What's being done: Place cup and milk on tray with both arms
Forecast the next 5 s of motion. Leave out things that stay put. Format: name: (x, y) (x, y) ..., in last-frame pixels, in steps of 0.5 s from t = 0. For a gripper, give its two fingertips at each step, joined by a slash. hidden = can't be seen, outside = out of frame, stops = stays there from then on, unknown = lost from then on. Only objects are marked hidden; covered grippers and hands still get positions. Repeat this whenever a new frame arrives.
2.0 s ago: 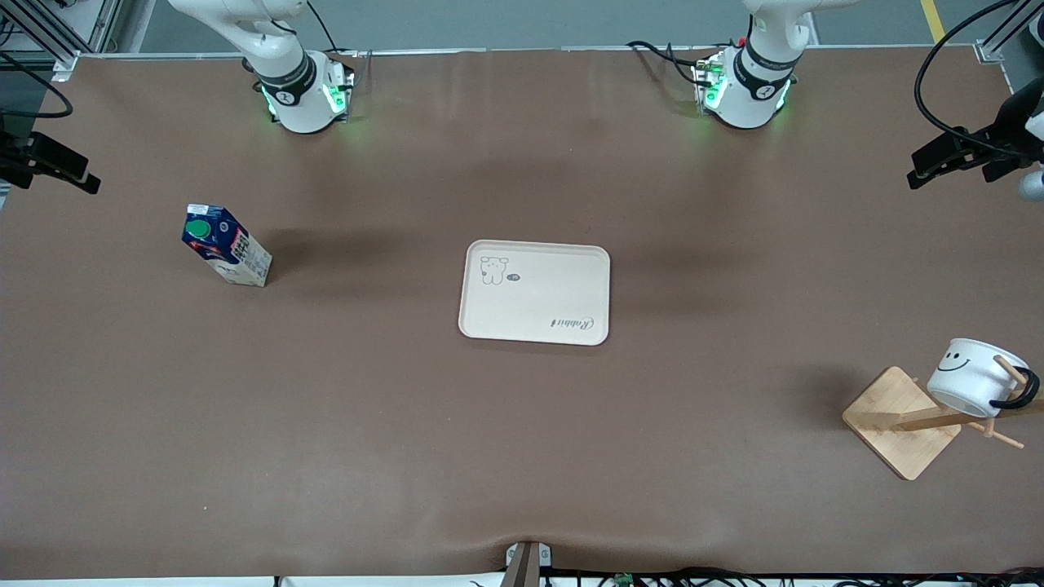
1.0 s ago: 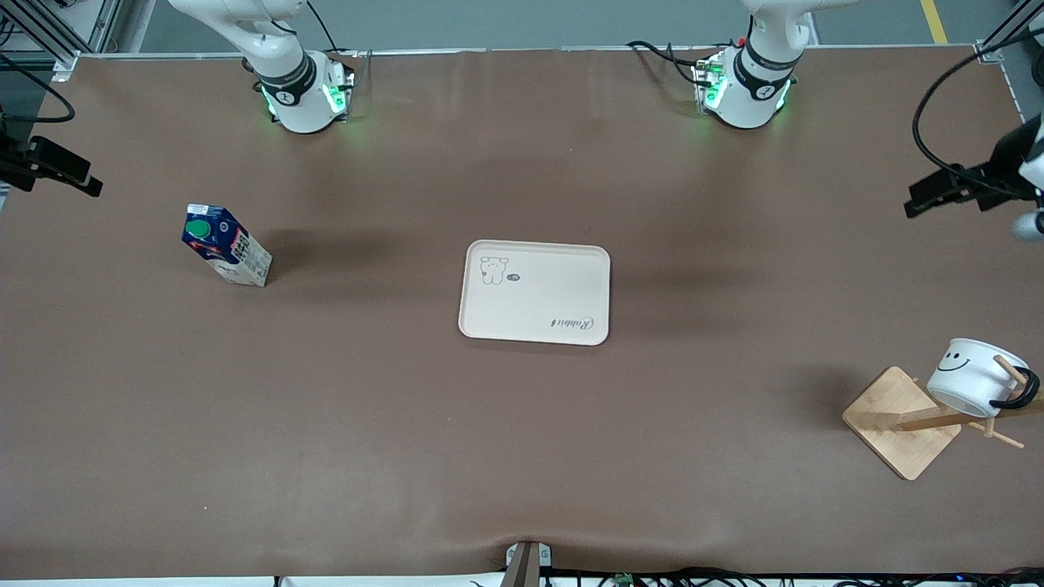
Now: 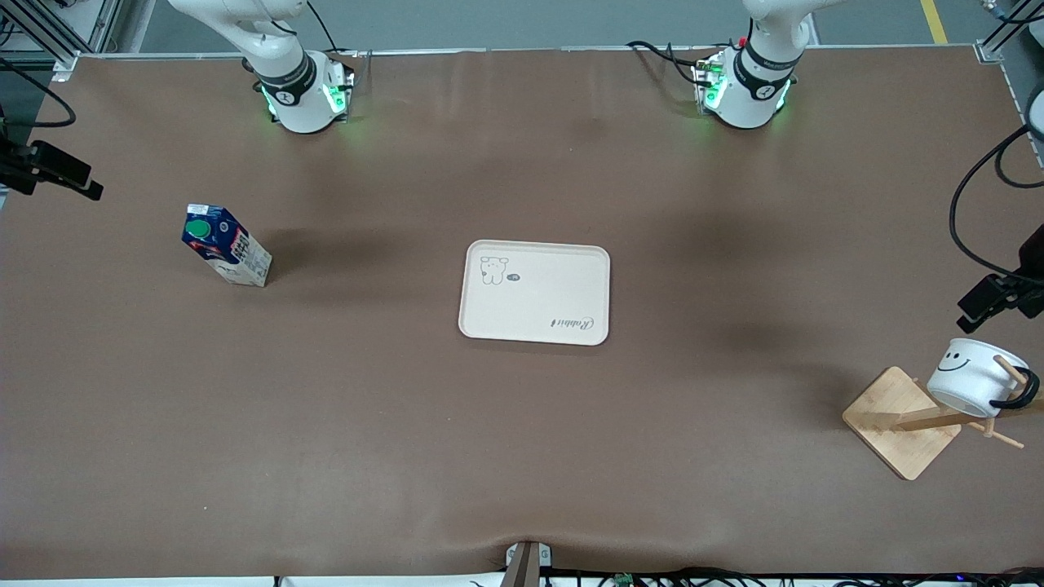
blue and white milk carton: (227, 246) (227, 246) (227, 246) (227, 246) (227, 246) (227, 246) (227, 246) (227, 246) (221, 245) (209, 242) (193, 239)
white smiley cup: (979, 377) (979, 379) (979, 382) (974, 379) (970, 376) (966, 373) (920, 357) (821, 332) (701, 306) (613, 282) (592, 279)
robot's left gripper: (967, 329)/(1024, 315) (958, 355)/(1014, 344) (954, 368)/(1007, 357) (949, 373)/(976, 370) (939, 374)/(945, 374) (930, 369)/(934, 369) (880, 346)/(884, 346) (796, 323)/(799, 323) (657, 291)/(660, 291) (576, 274)/(580, 274) (565, 276)/(568, 276)
robot's right gripper: (36, 189)/(98, 194) (47, 225)/(111, 228) (82, 255)/(140, 259) (91, 257)/(145, 265) (119, 252)/(169, 261) (167, 235)/(212, 242) (175, 229)/(221, 235) (185, 225)/(229, 231) (191, 222)/(220, 226) (170, 219)/(201, 224) (152, 216)/(185, 221)

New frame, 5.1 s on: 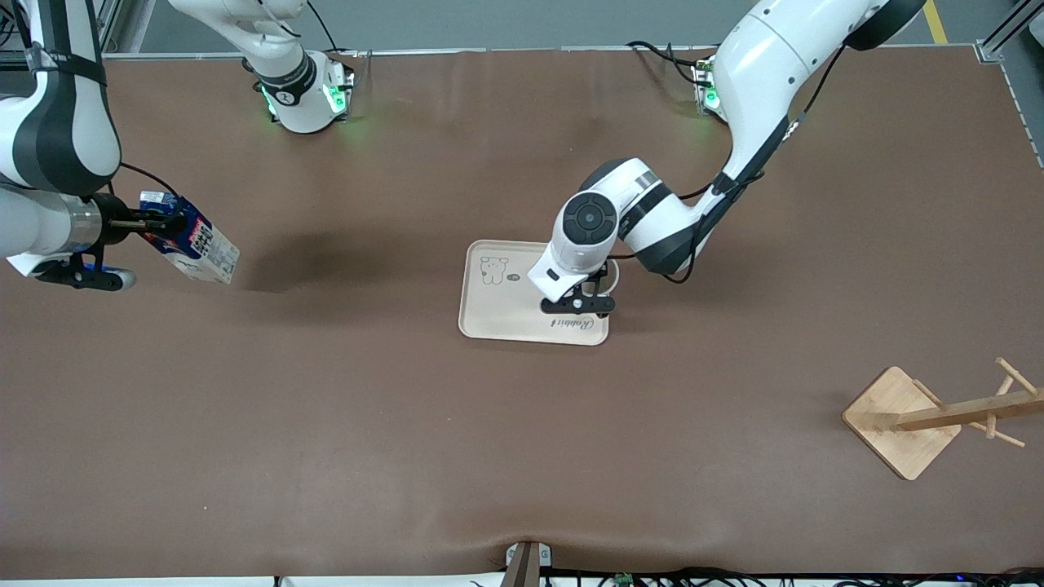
blue and white milk carton: (191, 238) (230, 246) (300, 248) (370, 251) (469, 254) (489, 258) (494, 261) stops
robot's left gripper: (566, 277)/(569, 277) (565, 276)/(568, 276) (558, 275)/(569, 274) (568, 296)/(613, 291) (665, 314)/(722, 305) (754, 300)/(817, 287) (791, 252)/(860, 236) (834, 233)/(909, 226) (891, 207)/(967, 205) (897, 184)/(972, 182) (886, 184)/(960, 185)
robot's right gripper: (150, 216)/(183, 221) (191, 225)/(225, 227) (277, 229)/(311, 233) (346, 225)/(379, 231) (452, 227)/(483, 237) (484, 239)/(513, 248) (479, 244)/(509, 251) (466, 243)/(513, 253) (421, 237)/(474, 248) (246, 266)/(299, 267) (45, 245)/(115, 241)

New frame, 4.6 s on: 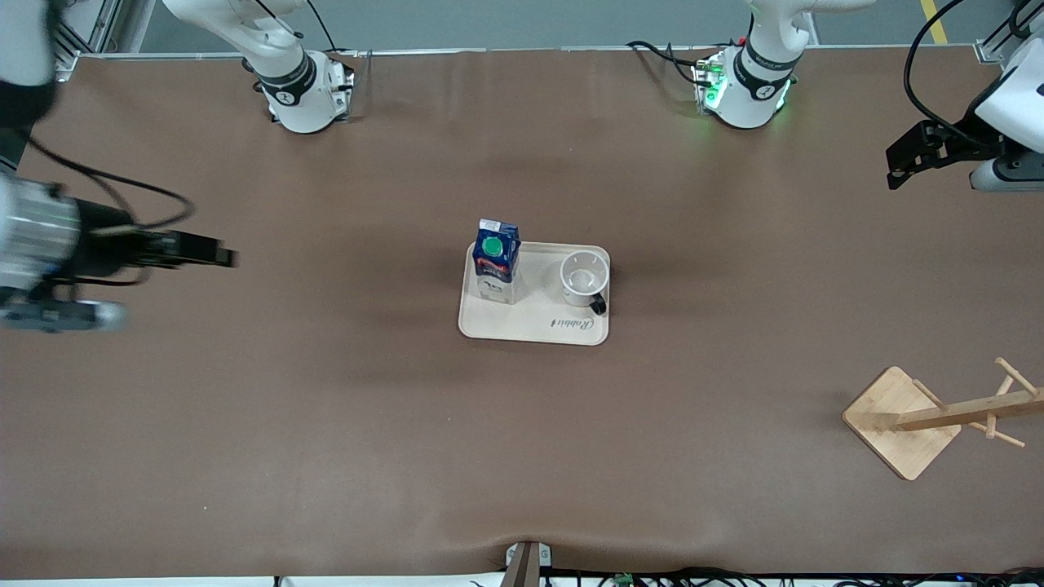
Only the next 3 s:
robot's right gripper: (176, 261)/(230, 259) (36, 245)/(106, 242) (46, 204)/(111, 205) outside/(73, 195) (29, 188)/(96, 187) (25, 187)/(92, 187) (14, 189)/(81, 190)

